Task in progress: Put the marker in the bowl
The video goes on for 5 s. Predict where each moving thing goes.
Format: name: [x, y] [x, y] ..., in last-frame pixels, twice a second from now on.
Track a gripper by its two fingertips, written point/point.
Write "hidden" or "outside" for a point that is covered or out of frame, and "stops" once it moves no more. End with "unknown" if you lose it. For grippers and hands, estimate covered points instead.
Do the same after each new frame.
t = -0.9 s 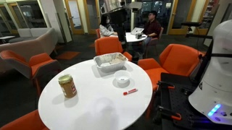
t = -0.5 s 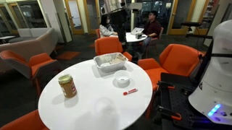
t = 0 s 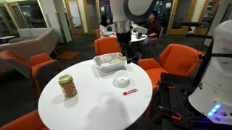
red marker: [130, 92] [130, 92] [130, 92] [130, 92] [130, 92] [127, 87] [124, 77] [121, 77] stops
gripper: [124, 56]/[128, 63] [124, 72]/[131, 78] [123, 82]/[130, 89] [125, 89]/[130, 95] [125, 93]/[126, 95] [122, 89]/[123, 91] [118, 77]/[119, 79] [114, 71]/[115, 73] [111, 70]/[114, 75] [115, 65]/[115, 72] unknown

